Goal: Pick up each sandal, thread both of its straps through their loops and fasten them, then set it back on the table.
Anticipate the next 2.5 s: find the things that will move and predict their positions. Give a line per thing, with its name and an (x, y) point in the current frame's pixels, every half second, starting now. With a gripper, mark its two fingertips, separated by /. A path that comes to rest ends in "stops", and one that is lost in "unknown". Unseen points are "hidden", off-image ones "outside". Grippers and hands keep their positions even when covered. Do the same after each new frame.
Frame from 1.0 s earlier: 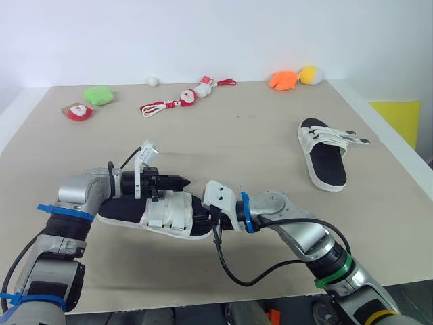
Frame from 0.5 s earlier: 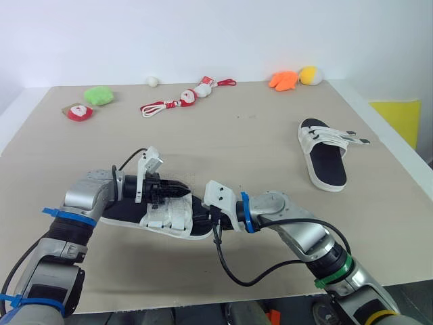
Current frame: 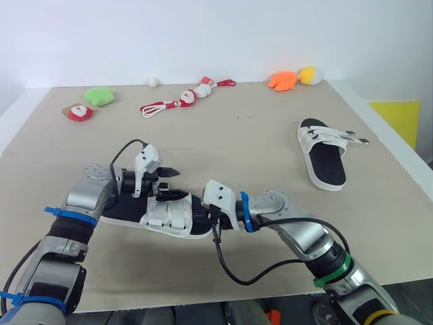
white and black sandal: (156, 213) (161, 211) (161, 211) (161, 211) (120, 193) (79, 176)
left gripper: (180, 173)/(189, 194) (148, 156)/(149, 192) (161, 176)/(158, 206) (181, 186)/(179, 202) (138, 166)/(137, 179) (95, 145)/(95, 156)
right gripper: (181, 214)/(181, 218) (199, 208)/(199, 211) (229, 149)/(225, 176) (236, 139)/(234, 171) (224, 133)/(217, 163) (212, 126)/(199, 155)

